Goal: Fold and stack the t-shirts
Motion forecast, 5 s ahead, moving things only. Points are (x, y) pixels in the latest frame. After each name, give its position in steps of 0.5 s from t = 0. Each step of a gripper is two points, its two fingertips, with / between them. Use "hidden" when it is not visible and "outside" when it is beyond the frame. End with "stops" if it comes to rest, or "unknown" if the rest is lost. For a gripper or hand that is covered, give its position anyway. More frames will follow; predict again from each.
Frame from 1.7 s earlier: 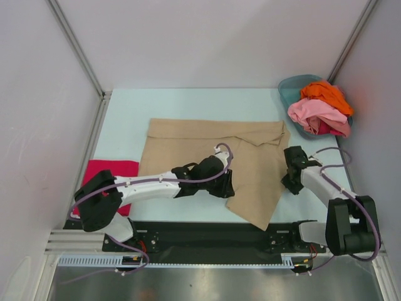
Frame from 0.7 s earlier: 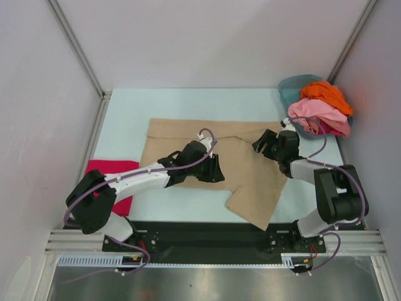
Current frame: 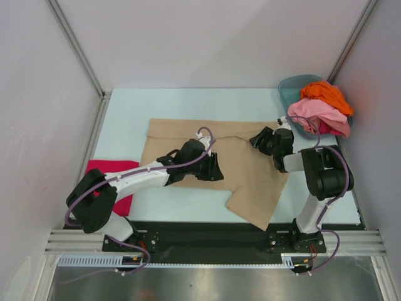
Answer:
robot's left gripper: (217, 176)/(223, 177) (216, 177)/(222, 178) (217, 178)/(223, 178) (218, 178)/(224, 179) (241, 162)/(247, 161) (241, 154)/(249, 153) (243, 151)/(248, 151) (244, 152)/(244, 152) (244, 154)/(244, 154) (242, 154)/(243, 154) (224, 147)/(231, 147)
robot's right gripper: (251, 139)/(258, 143) (253, 138)/(253, 138) (251, 139)/(251, 139) (244, 147)/(249, 153) (275, 145)/(285, 152) (273, 145)/(280, 149) (271, 143)/(279, 147) (274, 146)/(274, 146) (278, 148)/(278, 148) (277, 152)/(277, 152) (280, 148)/(286, 153)

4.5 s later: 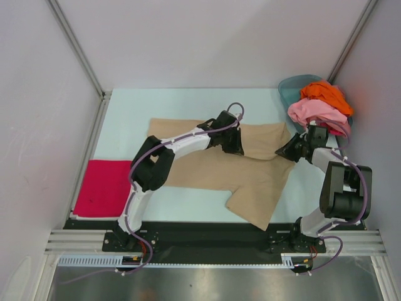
robot's left gripper: (242, 154)/(243, 154) (221, 144)/(228, 144) (178, 122)/(185, 118) (169, 126)/(175, 122) (165, 125)/(170, 121) (150, 137)/(157, 132) (154, 175)/(160, 170) (215, 160)/(219, 159) (239, 159)/(244, 158) (241, 157)/(246, 156) (240, 155)/(245, 154)
robot's right gripper: (277, 152)/(277, 152) (280, 147)/(287, 153) (274, 119)/(284, 122) (278, 122)/(283, 124) (281, 120)/(286, 120) (268, 115)/(285, 113) (266, 144)/(286, 149) (277, 154)/(284, 160) (277, 153)/(283, 158) (279, 154)/(285, 158) (280, 155)/(286, 160)

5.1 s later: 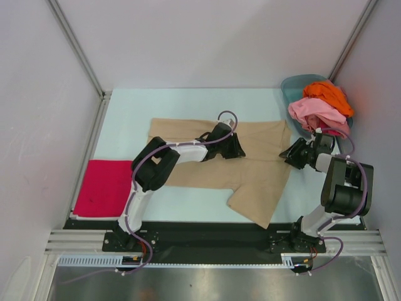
robot's left gripper: (241, 155)/(245, 155) (242, 155)/(242, 155) (242, 154)/(242, 154) (240, 153)/(240, 153) (228, 157)/(233, 156) (187, 129)/(192, 126) (170, 130)/(174, 126) (165, 126)/(169, 120) (151, 139)/(159, 133) (139, 177)/(145, 171) (134, 183)/(139, 177)
robot's right gripper: (280, 155)/(285, 160) (280, 157)/(281, 158) (282, 157)/(282, 157) (281, 163)/(281, 163) (282, 158)/(289, 162) (277, 127)/(278, 128) (280, 123)/(281, 123) (284, 119)/(287, 119) (255, 116)/(275, 116) (250, 160)/(271, 166) (269, 171)/(287, 184)

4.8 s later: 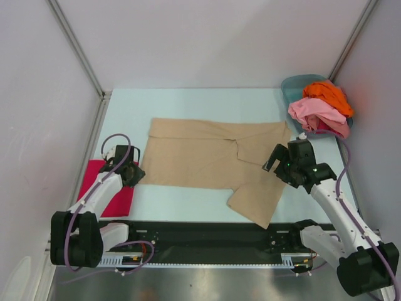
tan t-shirt: (224, 160) (224, 160) (224, 160) (224, 160) (224, 160) (224, 160) (225, 159) (223, 149) (222, 144) (221, 142) (221, 141)
robot's left gripper: (136, 181)/(141, 177) (135, 185)/(140, 179) (138, 179)/(138, 179) (140, 171)/(140, 171) (142, 170)/(142, 170) (142, 168)/(142, 168) (141, 167)/(141, 167) (141, 155)/(141, 155) (143, 146)/(143, 146) (144, 137)/(144, 137) (144, 135)/(144, 135)
robot's right gripper: (263, 167)/(282, 178) (271, 174)/(289, 187) (274, 178)/(292, 191) (276, 198)/(280, 202) (272, 202)/(277, 207) (275, 203)/(275, 203) (279, 193)/(279, 193) (283, 161)/(283, 161) (279, 143)/(279, 143) (278, 131)/(278, 131) (279, 132)/(279, 132)

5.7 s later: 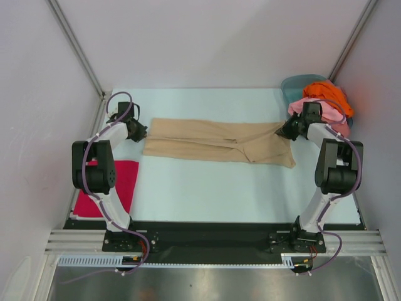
robot's left gripper: (145, 136)/(145, 136) (133, 133)/(140, 124) (154, 148)/(158, 144) (157, 149)/(161, 146) (156, 149)/(158, 147) (155, 150)/(157, 148) (150, 148)/(155, 144) (160, 147)/(165, 143) (151, 147)/(157, 143) (156, 134)/(165, 129) (161, 146)/(171, 142)
robot's right gripper: (277, 132)/(277, 133) (271, 116)/(281, 121) (227, 146)/(228, 146) (228, 151)/(228, 151) (229, 142)/(229, 142) (230, 136)/(230, 136) (232, 136)/(236, 137) (232, 142)/(236, 143) (237, 135)/(250, 138) (253, 125)/(267, 140) (259, 132)/(268, 147)

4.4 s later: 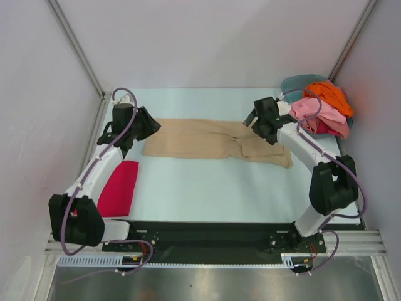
robot's left gripper: (151, 131)/(159, 126) (160, 143)/(170, 139) (162, 150)/(172, 146) (163, 141)/(176, 137) (171, 136)/(183, 132) (200, 149)/(208, 147) (244, 147)/(249, 145) (246, 145)/(253, 141) (251, 147)/(258, 144) (253, 146)/(253, 146) (249, 144)/(249, 144)
robot's right gripper: (250, 125)/(267, 137) (260, 133)/(269, 150) (256, 130)/(266, 145) (246, 121)/(260, 131) (246, 119)/(261, 128) (253, 123)/(270, 131) (275, 129)/(282, 134) (273, 129)/(279, 134) (272, 135)/(277, 140) (273, 136)/(273, 137) (279, 133)/(279, 133)

